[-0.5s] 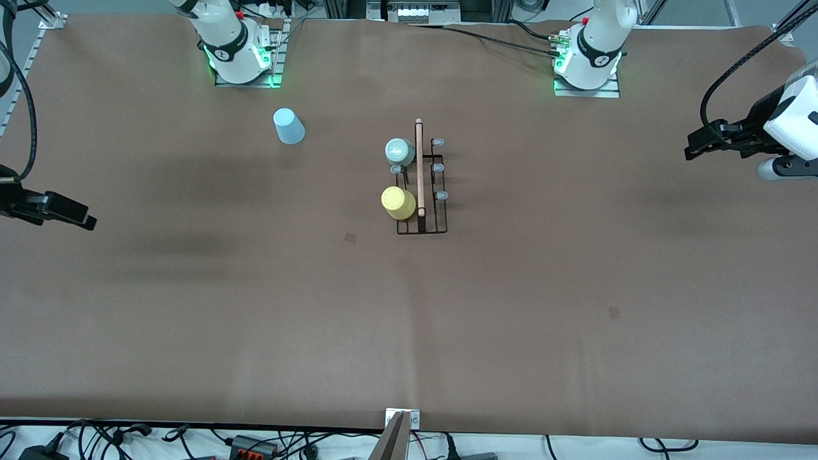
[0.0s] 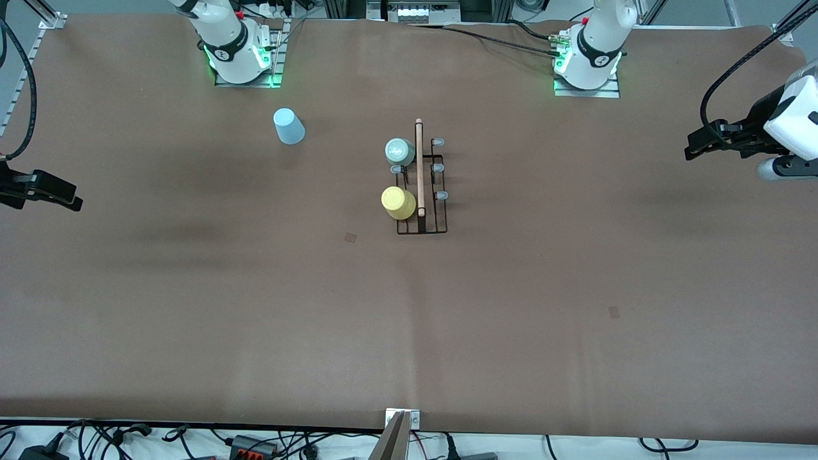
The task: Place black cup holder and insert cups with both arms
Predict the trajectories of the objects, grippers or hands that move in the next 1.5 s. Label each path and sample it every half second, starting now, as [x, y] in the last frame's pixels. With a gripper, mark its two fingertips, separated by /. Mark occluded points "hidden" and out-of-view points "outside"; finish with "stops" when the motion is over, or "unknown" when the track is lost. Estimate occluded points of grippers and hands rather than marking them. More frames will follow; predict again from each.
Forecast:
robot's right gripper: [25, 204]/[78, 206] [44, 186]/[95, 187] [37, 176]/[89, 178] [39, 174]/[90, 176]

